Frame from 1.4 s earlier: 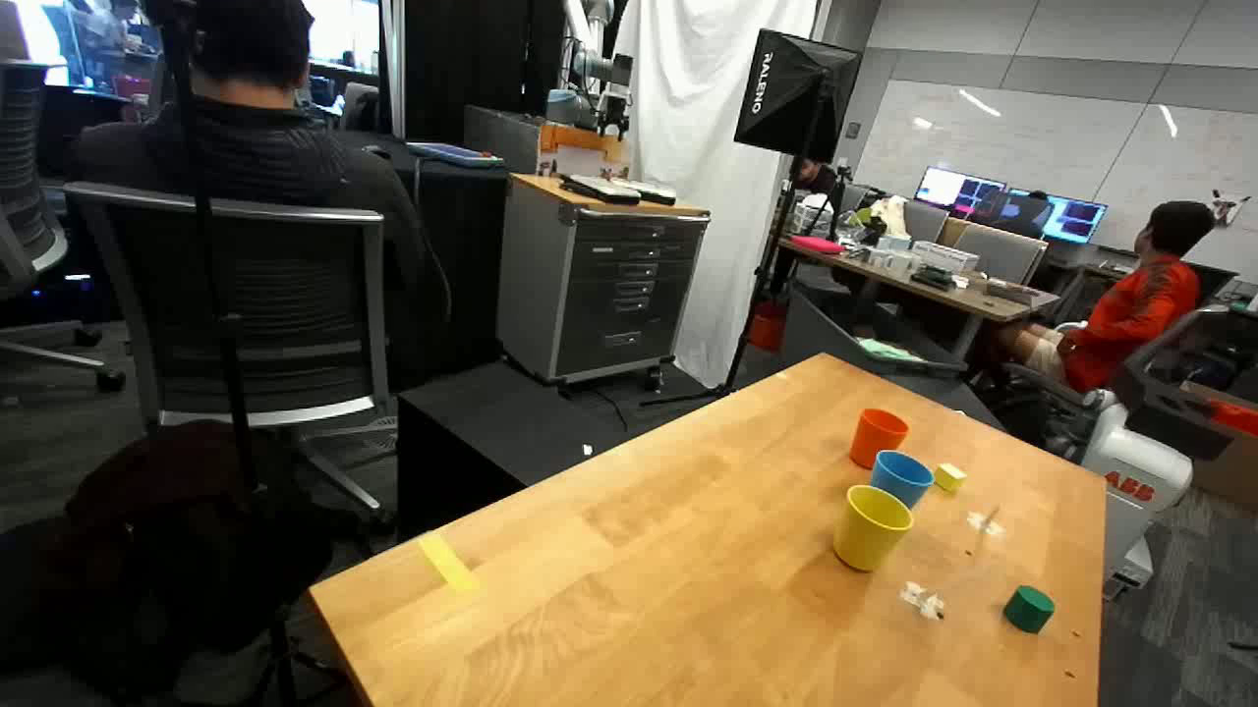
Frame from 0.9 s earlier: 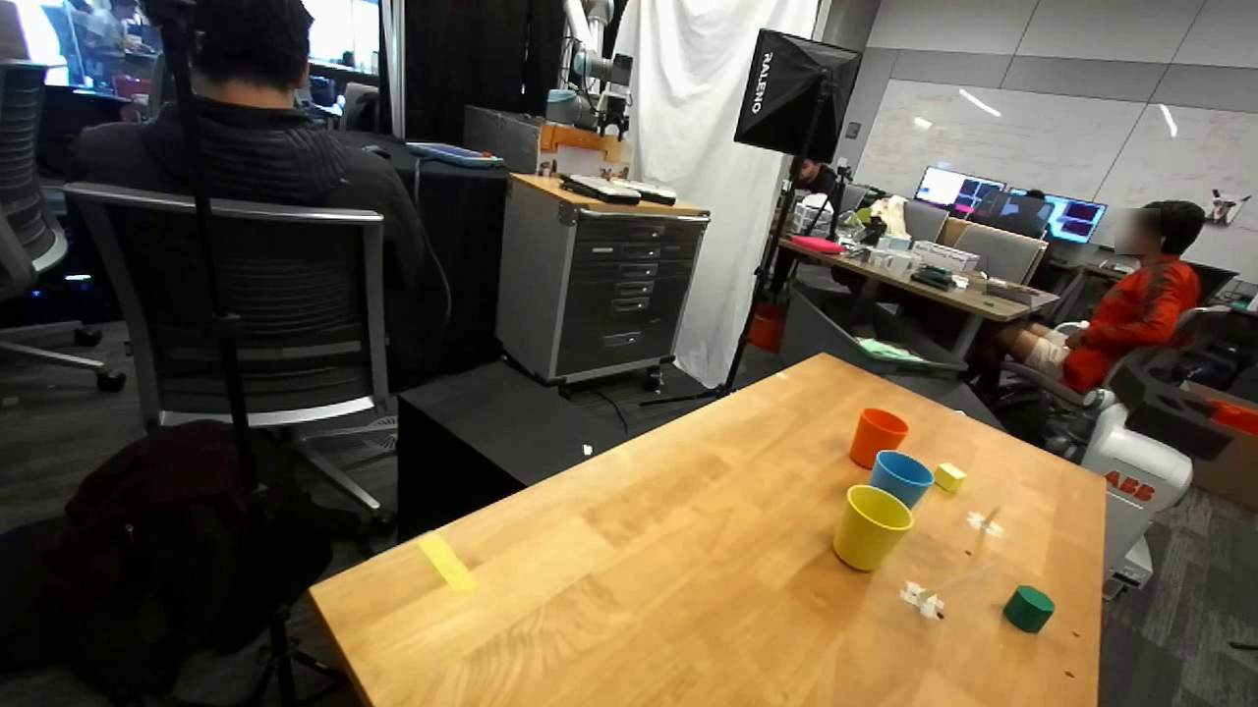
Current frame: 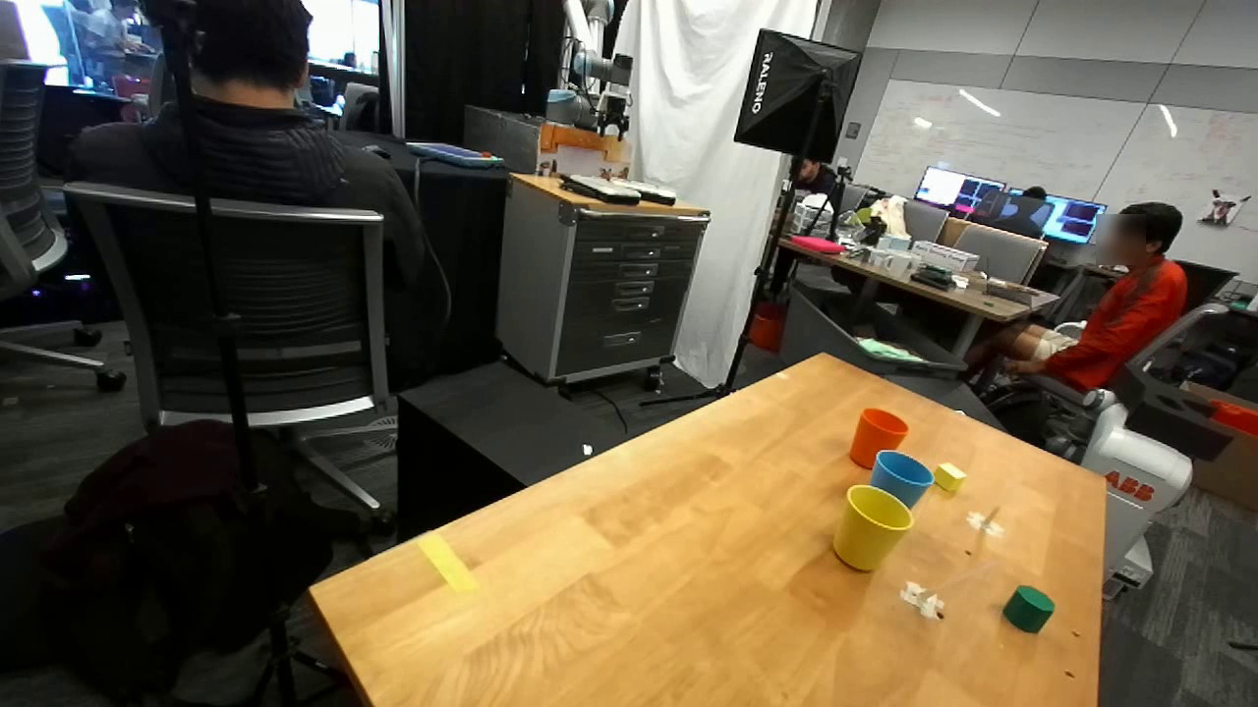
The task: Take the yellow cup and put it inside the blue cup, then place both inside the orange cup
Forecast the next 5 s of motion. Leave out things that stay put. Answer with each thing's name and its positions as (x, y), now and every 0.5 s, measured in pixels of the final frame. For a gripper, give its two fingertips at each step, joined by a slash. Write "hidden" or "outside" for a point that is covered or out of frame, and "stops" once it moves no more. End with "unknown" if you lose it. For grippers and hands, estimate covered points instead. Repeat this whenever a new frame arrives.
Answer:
gripper: outside outside (1180, 353)/(1142, 346) (1114, 381)/(1075, 374) (1109, 370)/(1069, 362) (1115, 394)/(1072, 387) (1066, 465)/(1015, 456) (987, 499)/(936, 493) (940, 510)/(891, 506) (903, 523)/(875, 521) (880, 521)/(878, 521)

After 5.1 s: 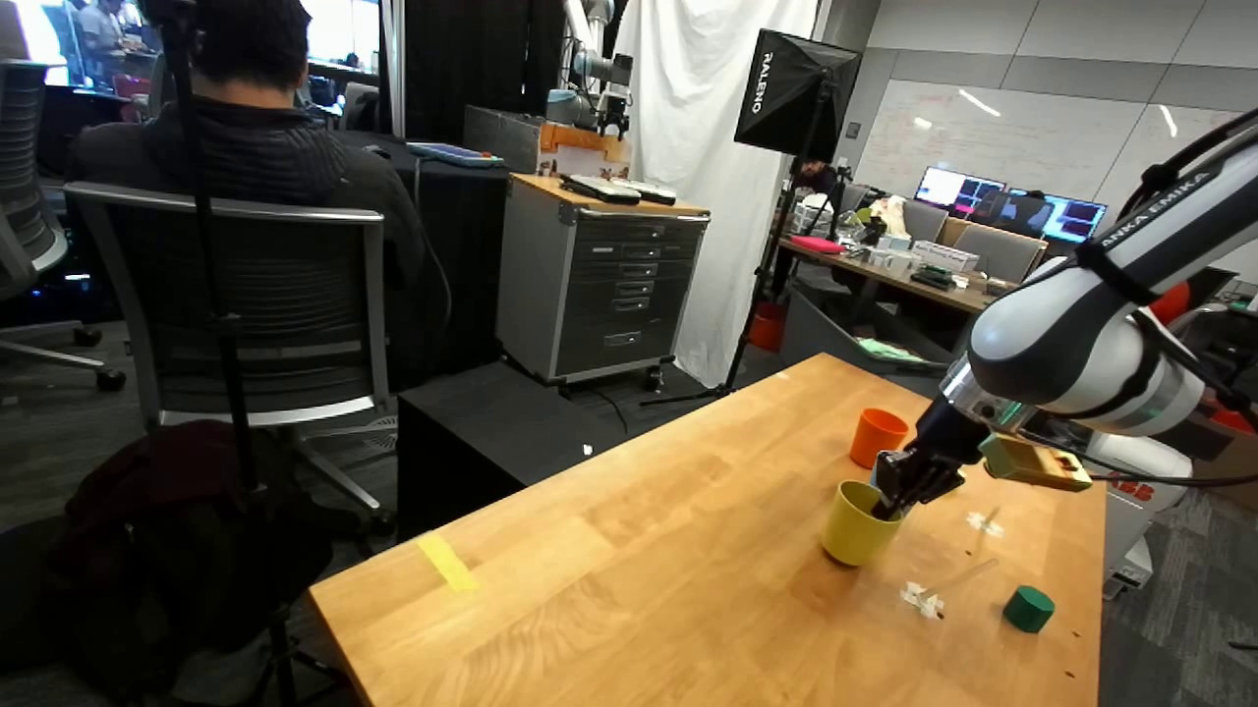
yellow cup: (861, 524) (876, 477) (890, 430) (917, 430) (943, 430) (935, 435) (927, 440) (917, 449) (910, 465) (906, 476) (909, 480)
gripper: (880, 520)/(877, 519) (892, 480)/(889, 479) (913, 429)/(910, 429) (935, 414)/(932, 413) (968, 431)/(965, 430) (964, 440)/(960, 440) (949, 430)/(946, 429) (943, 448)/(940, 447) (936, 466)/(933, 466) (935, 472)/(929, 471) (947, 471)/(910, 463)

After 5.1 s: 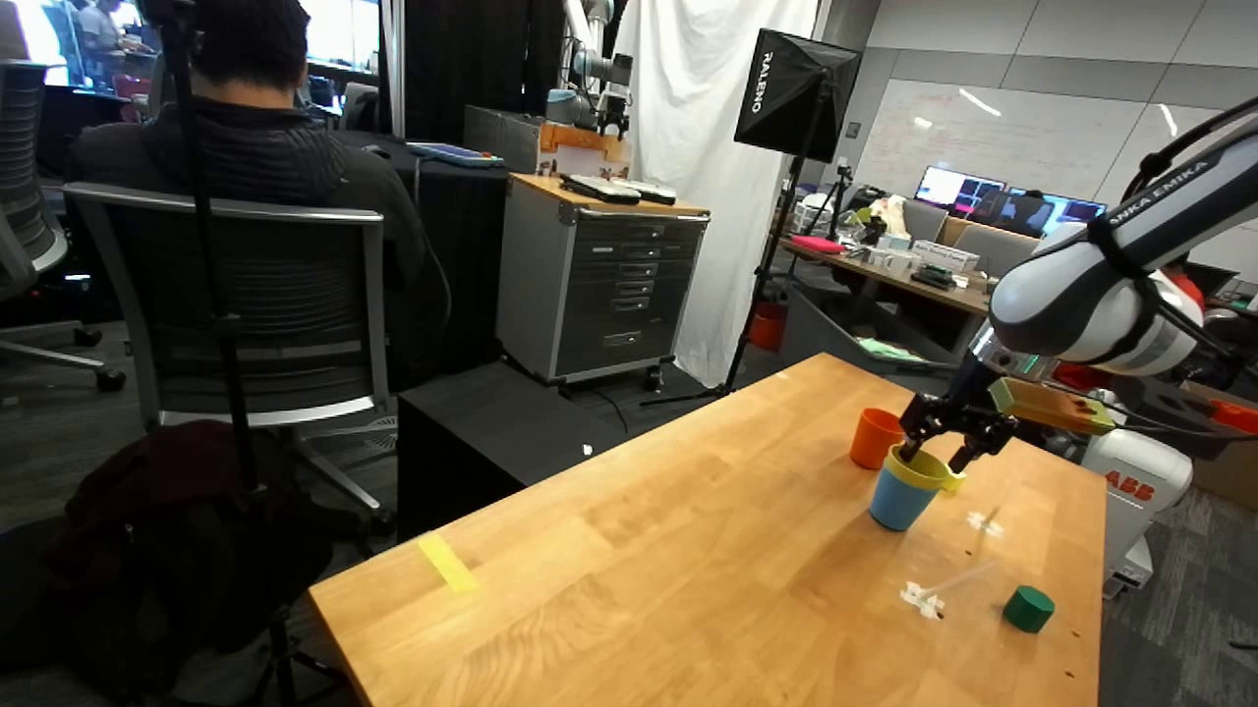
yellow cup: (910, 481) (909, 481) (909, 481) (908, 481) (907, 480) (909, 457) (920, 407) (934, 375) (933, 369) (915, 369) (902, 373)
blue cup: (904, 493) (904, 493) (903, 493) (902, 493) (902, 492) (904, 469) (914, 419) (928, 387) (927, 381) (909, 380) (896, 382)
gripper: (950, 470)/(906, 461) (949, 473)/(905, 464) (957, 481)/(909, 471) (941, 492)/(923, 489) (932, 489)/(927, 488) (931, 472)/(927, 471) (944, 413)/(940, 412) (965, 381)/(961, 379) (960, 390)/(956, 389) (943, 393)/(939, 391) (925, 381)/(921, 379)

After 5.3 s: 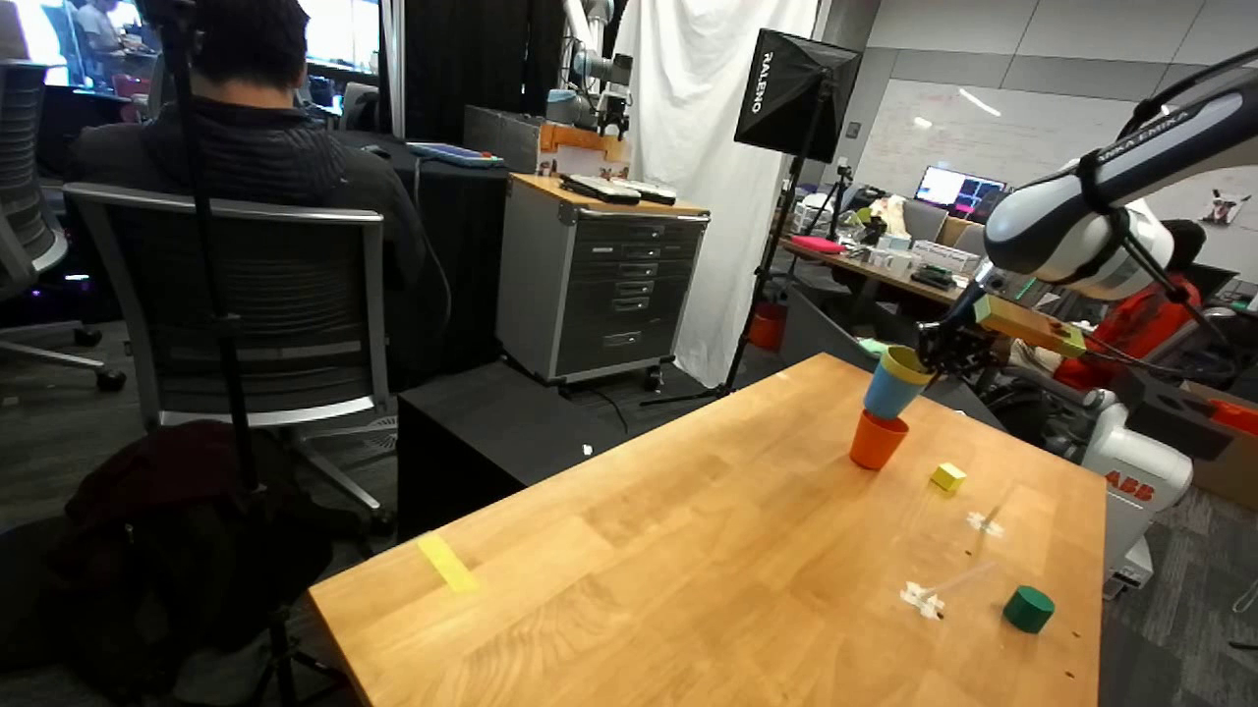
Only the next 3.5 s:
yellow cup: (898, 377) (900, 394) (902, 411) (902, 421) stops
blue cup: (892, 387) (894, 403) (896, 422) (896, 432) stops
gripper: (923, 388)/(919, 386) (924, 405)/(920, 404) (926, 423)/(922, 422) (931, 431)/(927, 430) (944, 438)/(913, 427) (949, 426)/(901, 411) (942, 386)/(897, 370) (964, 383)/(924, 369)

